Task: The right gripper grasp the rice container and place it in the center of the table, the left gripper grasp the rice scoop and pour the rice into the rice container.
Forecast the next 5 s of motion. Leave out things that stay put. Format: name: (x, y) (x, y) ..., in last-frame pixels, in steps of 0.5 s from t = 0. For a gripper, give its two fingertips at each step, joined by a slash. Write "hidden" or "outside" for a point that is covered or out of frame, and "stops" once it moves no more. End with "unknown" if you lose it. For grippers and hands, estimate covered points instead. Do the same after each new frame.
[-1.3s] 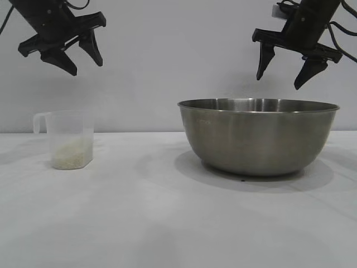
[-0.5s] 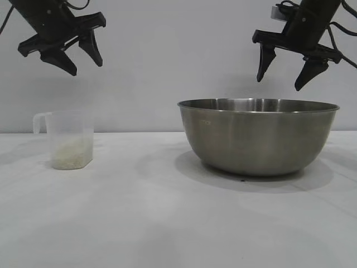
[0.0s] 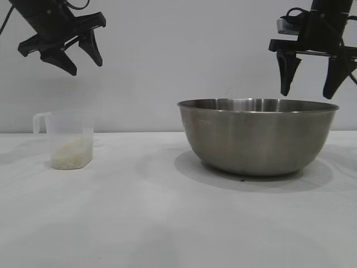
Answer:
stainless steel bowl: (258, 136) (258, 136) (258, 136) (258, 136) (226, 139) (205, 141) (196, 142) stops
right gripper: (284, 95)/(327, 99) (295, 110)/(327, 114) (306, 124)/(327, 129) (318, 139)/(326, 143) (292, 135)/(299, 138) (269, 135)/(281, 140) (240, 125)/(282, 135) (274, 89)/(326, 96) outside outside outside

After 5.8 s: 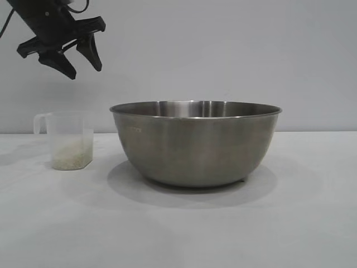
left gripper: (74, 79)/(100, 70) (72, 73)/(98, 65) outside outside outside outside outside (4, 122)/(6, 113) (27, 122)/(18, 130) (36, 125)/(21, 133) (28, 121)/(25, 130)

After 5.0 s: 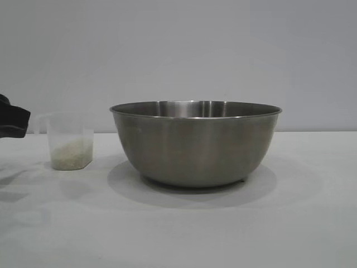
clear plastic measuring cup: (68, 140) (68, 140) (68, 140) (70, 140) (78, 139) (96, 108) (123, 64) (159, 57) (170, 52) stops
left gripper: (28, 121)/(25, 130) (32, 123)/(30, 133) (42, 127)/(37, 136) (55, 128)/(50, 134) (69, 128)/(66, 128) (87, 99)/(88, 92) (112, 55)/(118, 41) (168, 25)/(166, 18) (186, 21)/(186, 13) (192, 25)/(193, 17) (199, 26)/(201, 18)

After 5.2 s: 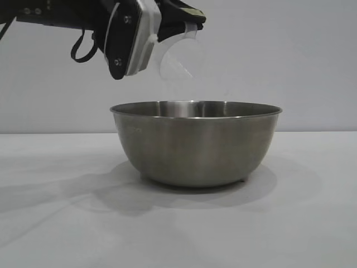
clear plastic measuring cup: (172, 52) (170, 50) (171, 50) (161, 41) (122, 33) (77, 61) (72, 99) (73, 127) (74, 137) stops
left gripper: (202, 26)/(205, 19) (203, 27)/(207, 20) (202, 25)/(205, 18) (182, 17)/(183, 11) (136, 18)/(136, 13) (96, 51)/(96, 49) (85, 86)/(85, 84) (82, 112)/(82, 111) (73, 126)/(72, 124) (46, 140)/(39, 152) outside

